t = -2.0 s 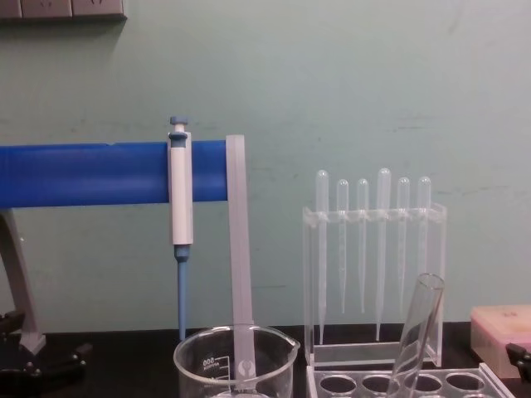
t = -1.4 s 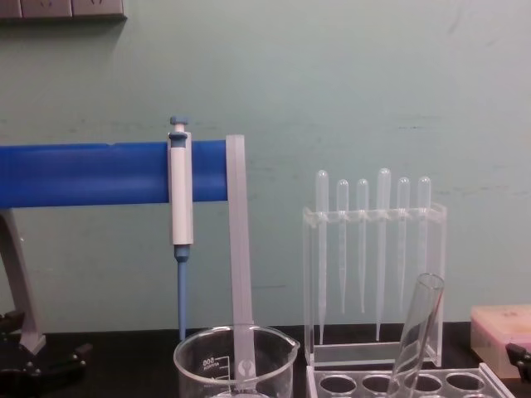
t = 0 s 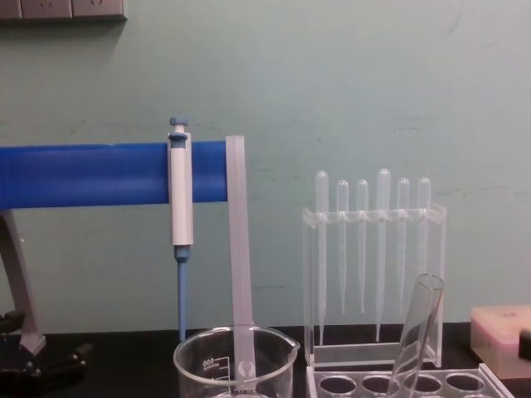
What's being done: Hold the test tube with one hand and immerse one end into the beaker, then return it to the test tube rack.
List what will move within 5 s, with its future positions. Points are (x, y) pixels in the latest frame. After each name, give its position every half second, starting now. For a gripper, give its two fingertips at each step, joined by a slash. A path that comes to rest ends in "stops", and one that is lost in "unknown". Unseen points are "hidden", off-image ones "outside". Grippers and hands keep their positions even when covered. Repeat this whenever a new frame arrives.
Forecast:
glass test tube: (409, 363) (409, 363) (409, 363) (409, 363) (409, 363) (409, 363) (410, 362) (407, 344) (395, 301) (374, 244) (319, 206)
robot's right gripper: (527, 342)/outside (458, 378)/(477, 317) (410, 369)/(430, 310) (384, 362)/(406, 305) (377, 363)/(399, 306) (379, 352)/(395, 312) (388, 338)/(394, 324) (387, 325)/(392, 312) (374, 265)/(379, 254) (355, 202)/(359, 194) (293, 162)/(298, 156)

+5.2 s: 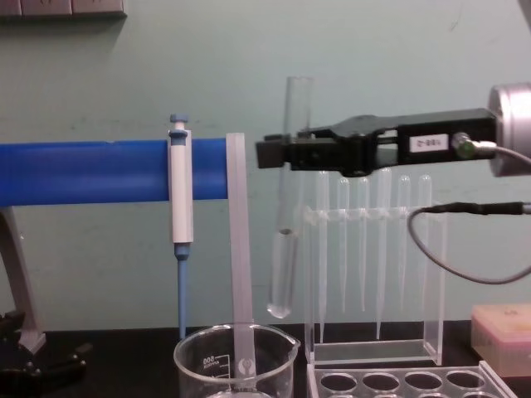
glass test tube: (290, 198) (253, 230) (242, 294) (243, 320) (243, 332) (243, 337) stops
robot's right gripper: (263, 155)/(269, 150) (226, 190)/(233, 183) (213, 261)/(220, 250) (215, 292)/(222, 280) (214, 302)/(220, 290) (215, 310)/(221, 298) stops

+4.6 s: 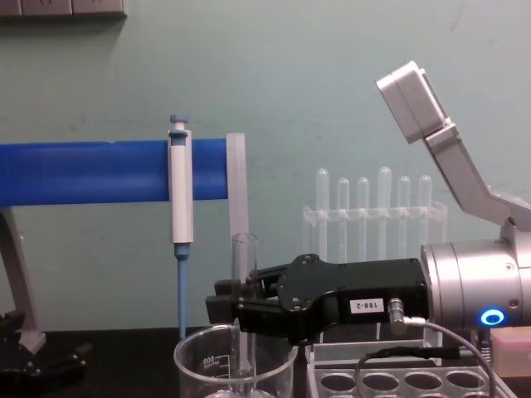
glass test tube: (243, 337) (243, 337) (243, 337) (243, 337) (243, 337) (243, 337) (243, 315) (242, 279) (251, 233) (297, 191) (371, 198)
robot's right gripper: (214, 308)/(221, 296) (214, 308)/(221, 296) (214, 308)/(221, 296) (214, 308)/(221, 296) (214, 308)/(221, 296) (214, 308)/(221, 296) (213, 304)/(219, 292) (216, 256)/(222, 245) (218, 188)/(224, 179) (263, 139)/(267, 132) (348, 158)/(351, 150)

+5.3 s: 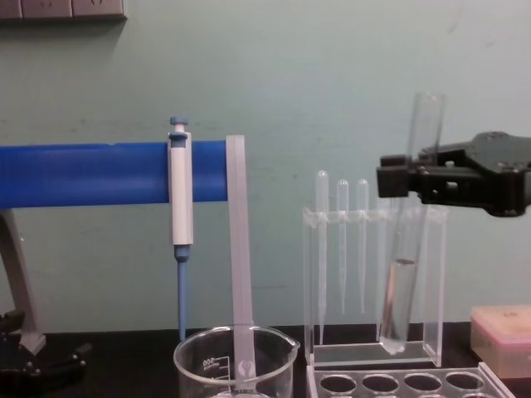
glass test tube: (411, 224) (421, 260) (416, 282) (412, 303) (410, 320) (409, 337) (409, 345) (409, 353) (410, 357) (411, 361) (412, 363)
robot's right gripper: (386, 185)/(389, 175) (394, 218)/(397, 207) (392, 253)/(394, 242) (386, 268)/(388, 257) (381, 287)/(384, 274) (383, 312)/(386, 299) (385, 330)/(388, 316) (385, 336)/(388, 322) (382, 341)/(387, 316) (374, 322)/(386, 268) (389, 223)/(413, 167)

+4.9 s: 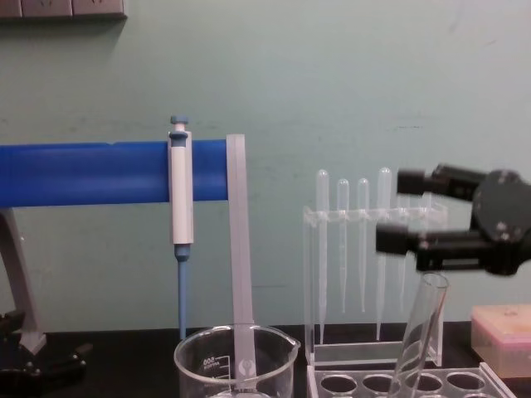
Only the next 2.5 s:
robot's right gripper: (381, 247)/(400, 190) (453, 222)/(503, 191) (448, 298)/(504, 278) (444, 302)/(500, 282) stops

